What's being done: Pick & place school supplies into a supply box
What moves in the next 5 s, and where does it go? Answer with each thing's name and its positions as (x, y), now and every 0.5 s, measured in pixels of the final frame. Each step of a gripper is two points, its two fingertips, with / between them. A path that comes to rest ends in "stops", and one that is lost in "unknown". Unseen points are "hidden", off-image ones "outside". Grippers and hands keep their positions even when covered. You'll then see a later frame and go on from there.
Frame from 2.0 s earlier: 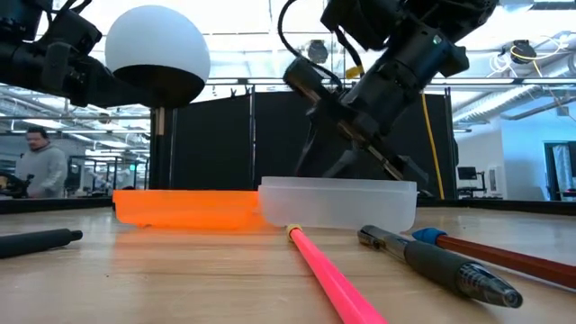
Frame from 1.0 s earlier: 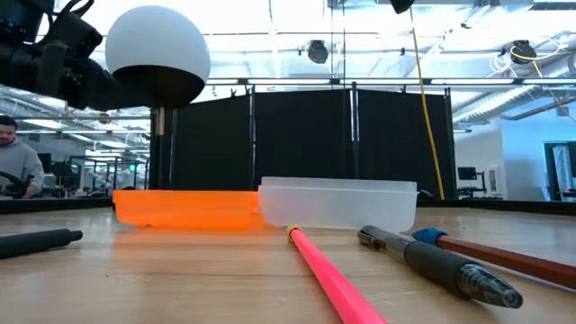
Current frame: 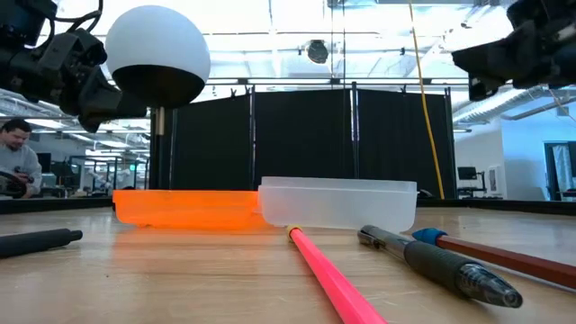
robot's left gripper: (147, 114)/(147, 111) (125, 81)/(125, 80) (27, 18)/(27, 18) outside outside outside outside outside (150, 87)/(151, 87) (238, 102)/(245, 96) (120, 73)/(132, 55)
robot's right gripper: (451, 41)/(451, 41) (448, 40)/(448, 40) (448, 35)/(448, 35) (458, 42)/(458, 42) (458, 41)/(458, 41) (458, 41)/(458, 41) (458, 42)/(458, 42) (458, 43)/(458, 43) (458, 43)/(458, 43) (458, 57)/(458, 57) (458, 57)/(458, 57)

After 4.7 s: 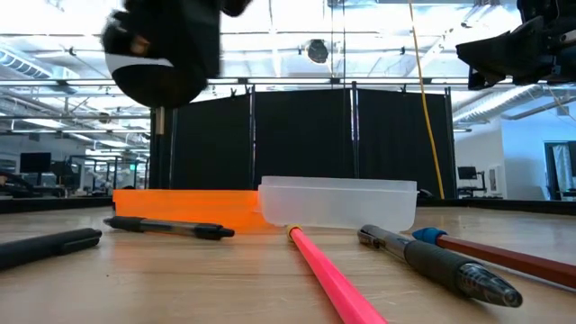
solid black pen: (40, 248) (40, 248) (40, 248) (40, 248) (38, 249) (30, 248) (39, 247) (75, 218) (207, 124) (290, 127) hidden
robot's left gripper: (207, 88)/(217, 77) (45, 116)/(36, 98) (65, 162)/(69, 150) outside/(6, 158) outside outside outside outside (227, 97)/(232, 93) (310, 135)/(313, 133) (303, 191)/(306, 190)
robot's right gripper: (458, 57)/(458, 57) (458, 57)/(458, 57) (458, 57)/(458, 57) (459, 62)/(459, 62) (459, 66)/(459, 66) (459, 65)/(459, 65) (459, 66)/(459, 66) (459, 66)/(459, 66) (460, 70)/(460, 70) stops

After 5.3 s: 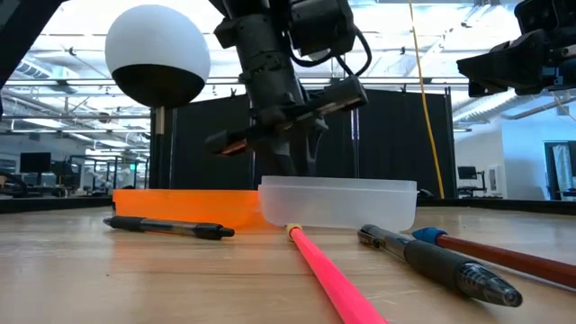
black pen with clear barrel: (169, 228) (169, 228) (169, 228) (169, 228) (169, 228) (169, 228) (169, 228) (162, 228) (147, 265) hidden hidden
robot's left gripper: (303, 199)/(312, 195) (318, 118)/(337, 104) (247, 70)/(249, 61) (178, 179)/(167, 183) (175, 193)/(163, 199) (153, 219)/(130, 228) (175, 219)/(143, 232) (149, 274)/(138, 279) (194, 162)/(194, 162) (211, 139)/(211, 138) (210, 136)/(210, 136)

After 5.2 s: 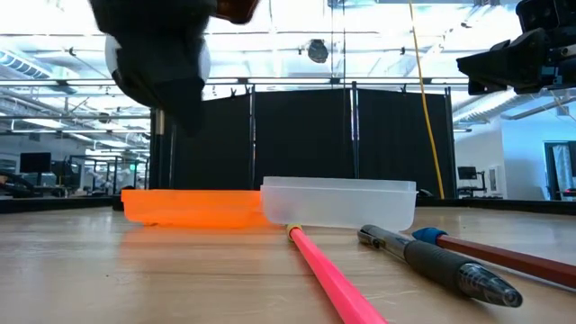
black pen with clear barrel: hidden hidden hidden hidden hidden hidden (59, 296) (54, 284) (167, 197) (289, 104) (336, 147)
robot's left gripper: (196, 133)/(197, 130) (119, 31)/outside outside outside outside outside outside outside (51, 192)/(59, 190) (288, 66)/(295, 61) (338, 152)/(343, 150)
robot's right gripper: (460, 71)/(460, 71) (460, 71)/(460, 71) (460, 71)/(460, 71) (459, 69)/(459, 69) (459, 69)/(459, 69) (459, 70)/(459, 70) (459, 70)/(459, 70) (459, 70)/(459, 70) (459, 69)/(459, 69) (458, 58)/(458, 58) (458, 49)/(458, 49)

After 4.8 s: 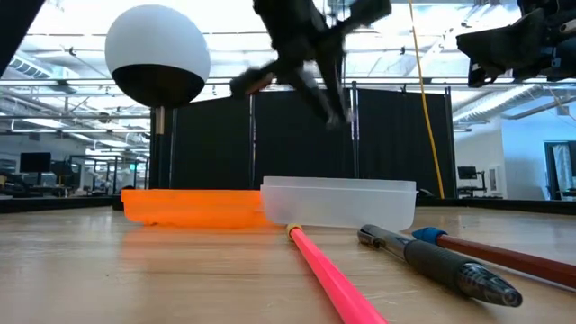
black pen with clear barrel: (338, 120) (335, 168) hidden hidden hidden hidden hidden hidden hidden hidden hidden
robot's left gripper: (340, 123)/(345, 120) (332, 187)/(337, 185) (333, 191)/(336, 190) (339, 81)/(363, 65) outside outside (168, 47)/(168, 47) (153, 79)/(153, 79) (176, 87)/(176, 87) (176, 98)/(175, 97) (174, 105)/(174, 105)
robot's right gripper: (458, 48)/(458, 48) (464, 43)/(464, 43) (466, 42)/(466, 42) (466, 42)/(466, 42) (477, 39)/(477, 39) (480, 55)/(480, 55) (479, 10)/(479, 10) outside outside (419, 47)/(419, 47) (431, 139)/(446, 145)

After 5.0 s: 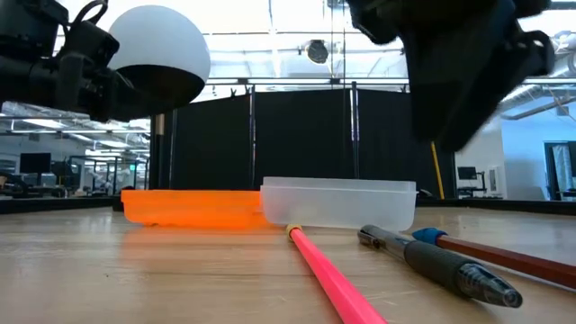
brown pencil with blue eraser: (506, 258) (504, 258) (502, 258) (504, 253) (506, 250) (506, 250) (506, 250) (506, 250) (530, 208) (479, 108) (382, 120)
robot's left gripper: (174, 105)/(174, 105) (174, 108)/(173, 107) (173, 112)/(172, 112) (173, 113)/(171, 112) (172, 117)/(170, 116) (172, 117)/(170, 116) (172, 117)/(170, 116) (172, 118)/(170, 117) (171, 123)/(169, 122) stops
robot's right gripper: (431, 139)/(446, 145) (425, 216)/(452, 218) (421, 228)/(446, 231) (472, 253)/(486, 248) (426, 195)/(441, 200) (418, 204)/(434, 212) (430, 212)/(440, 215) (456, 268)/(467, 262) (507, 276)/(507, 274) (416, 73)/(418, 75) (322, 87)/(324, 88)

